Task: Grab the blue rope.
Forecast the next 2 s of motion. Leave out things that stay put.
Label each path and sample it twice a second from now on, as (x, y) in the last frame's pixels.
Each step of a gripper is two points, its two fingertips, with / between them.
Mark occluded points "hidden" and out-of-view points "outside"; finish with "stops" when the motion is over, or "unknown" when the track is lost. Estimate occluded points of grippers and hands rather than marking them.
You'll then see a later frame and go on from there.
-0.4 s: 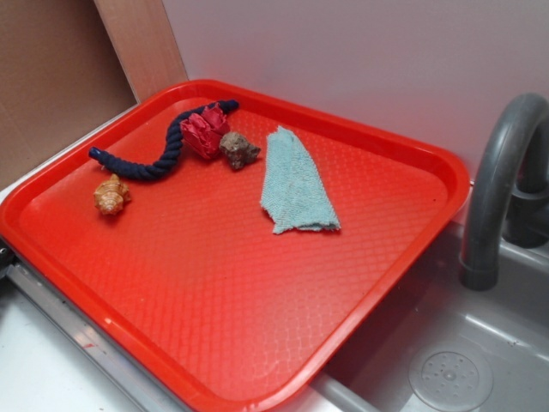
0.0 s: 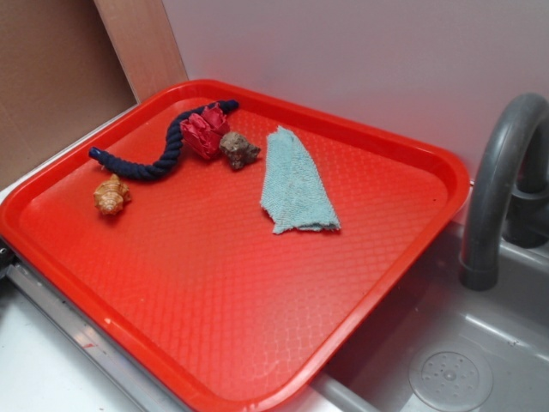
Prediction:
robot's right gripper: outside outside (63, 56)/(103, 56) (123, 111)/(163, 118) (148, 142)/(185, 151)

